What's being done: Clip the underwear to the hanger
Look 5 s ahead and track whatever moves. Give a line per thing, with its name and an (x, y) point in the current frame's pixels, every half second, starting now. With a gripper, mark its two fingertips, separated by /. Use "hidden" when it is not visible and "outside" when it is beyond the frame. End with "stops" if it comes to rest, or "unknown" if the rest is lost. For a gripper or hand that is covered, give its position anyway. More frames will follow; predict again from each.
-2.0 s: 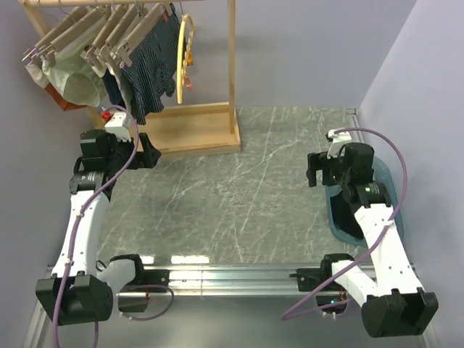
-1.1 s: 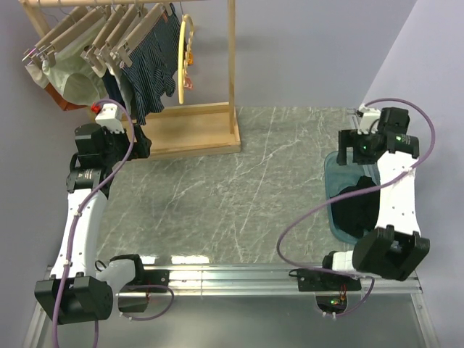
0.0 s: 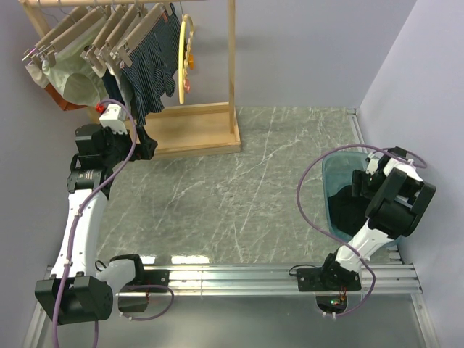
black underwear: (354, 210) (357, 197) (327, 161) (264, 209) (252, 222) (249, 226) (250, 226) (242, 204) (229, 210) (225, 213) (224, 212)
robot's left gripper: (131, 141)/(156, 142) (133, 142)/(157, 142) (139, 139)/(161, 139) (150, 146)/(169, 146) (165, 175)/(180, 184) (203, 203)/(214, 210) (221, 208)/(224, 209) (227, 181)/(227, 181) (205, 222)/(205, 222) (201, 220)/(201, 220) (202, 220)/(202, 220)
robot's right gripper: (349, 202)/(367, 206) (363, 189)/(363, 189) (321, 148)/(321, 148) (258, 207)/(259, 206) (254, 203)/(267, 191) (252, 214)/(263, 211) (254, 220)/(258, 219) (264, 190)/(268, 189) (267, 184)/(276, 179) (259, 205)/(263, 195) (247, 205)/(250, 194)

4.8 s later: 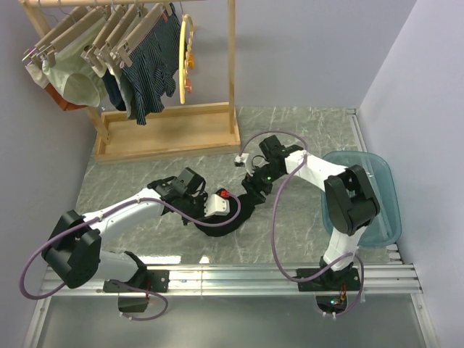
black underwear: (225, 213) (222, 211) (234, 207) (245, 206) (246, 207) (247, 207) (249, 207) (247, 159) (245, 168) (239, 203) (233, 225)
robot's left gripper: (201, 220)/(201, 220) (200, 206)/(201, 211) (194, 181)/(198, 199) (202, 217)/(197, 230) (216, 203)/(211, 214) (219, 216)/(212, 225) (219, 223)/(218, 224) (210, 139)/(210, 139) (201, 149)/(201, 149) (183, 197)/(183, 197) (181, 212)/(181, 212)
robot's right gripper: (249, 205)/(252, 195) (243, 204)/(243, 204) (265, 188)/(265, 188) (276, 201)/(276, 201) (277, 203)/(277, 203) (278, 203)/(278, 203) (279, 204)/(279, 204) (296, 148)/(296, 148) (293, 142)/(293, 142) (294, 197)/(294, 197) (280, 206)/(280, 206)

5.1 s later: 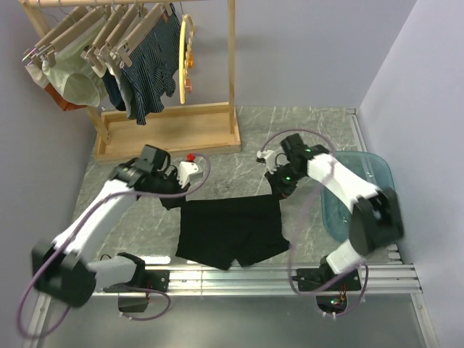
black underwear: (231, 231) (230, 217) (230, 217) (233, 225) (232, 233) stops
yellow hanger with clips: (185, 57) (185, 57) (185, 57) (185, 57) (185, 57) (185, 57) (185, 57) (184, 56) (180, 53) (176, 39) (173, 63)
robot's left gripper: (186, 205)/(186, 205) (186, 192)/(187, 194) (193, 181)/(201, 197) (197, 214)/(200, 228) (201, 208)/(205, 228) (174, 96)/(206, 110) (164, 76)/(195, 76) (165, 71)/(182, 70) (174, 69)/(177, 69) (170, 62)/(173, 63) (157, 84)/(161, 85)
robot's right gripper: (274, 200)/(274, 200) (263, 185)/(272, 180) (264, 194)/(269, 190) (266, 217)/(269, 214) (265, 226)/(272, 218) (270, 177)/(280, 171) (269, 182)/(279, 176) (269, 184)/(279, 179) (269, 185)/(279, 180) (270, 185)/(279, 179) (271, 176)/(281, 169)

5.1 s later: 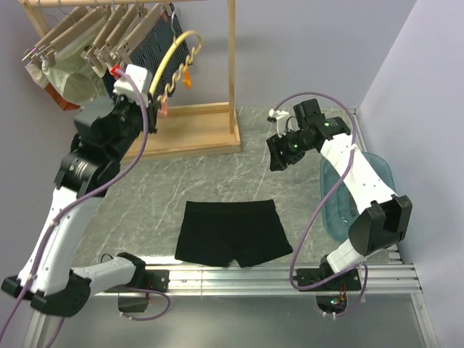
yellow hanger with clips: (172, 70) (205, 130) (225, 163) (230, 175) (230, 183) (227, 180) (224, 170) stops
robot's left gripper: (156, 100)/(159, 101) (181, 156)/(183, 158) (198, 177)/(200, 179) (201, 184)/(203, 185) (196, 189)/(198, 190) (192, 182)/(193, 183) (190, 170)/(192, 171) (175, 163)/(190, 168) (172, 161)/(185, 166) (181, 174)/(190, 178) (203, 188)/(207, 191)
robot's right gripper: (271, 169)/(281, 162) (265, 134)/(276, 123) (253, 153)/(261, 142) (261, 163)/(261, 162) (255, 176)/(255, 175) (250, 171)/(250, 170) (248, 160)/(248, 159) (244, 157)/(246, 153) (239, 155)/(242, 149) (232, 157)/(232, 156) (230, 170)/(230, 170)

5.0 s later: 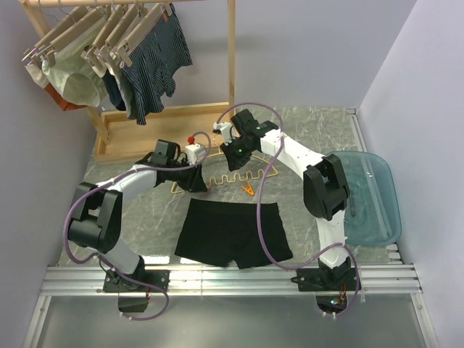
robot's left gripper: (203, 187)/(206, 189) (205, 196)/(209, 199) (200, 181)/(209, 188) (181, 183)/(190, 187) (164, 179)/(177, 179) (162, 181)/(175, 181) (163, 184)/(176, 183) (163, 185)/(176, 183) (163, 186)/(176, 184) (168, 192)/(179, 189) (180, 198)/(188, 197)
robot's right gripper: (230, 170)/(230, 170) (227, 170)/(229, 169) (225, 172)/(229, 169) (213, 189)/(220, 185) (203, 192)/(216, 186) (203, 196)/(215, 191) (202, 196)/(214, 192) (203, 196)/(212, 193) (204, 196)/(209, 195) (204, 189)/(208, 188) (204, 188)/(208, 188)

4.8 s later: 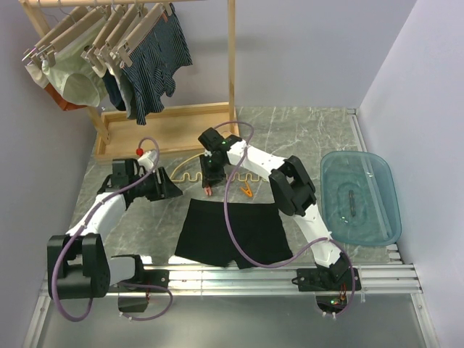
robot's left gripper: (173, 194)/(182, 192) (181, 195)/(191, 193) (179, 183)/(194, 182) (193, 189)/(206, 189) (194, 191)/(206, 191) (197, 191)/(208, 191) (199, 189)/(207, 190) (198, 189)/(210, 189) (202, 188)/(205, 188) stops
robot's right gripper: (204, 187)/(208, 187) (203, 189)/(208, 189) (208, 183)/(223, 184) (230, 185)/(244, 181) (236, 186)/(249, 182) (238, 187)/(250, 183) (237, 188)/(250, 184) (237, 189)/(249, 185) (236, 191)/(248, 187) (227, 195)/(235, 191) (214, 204)/(220, 197)

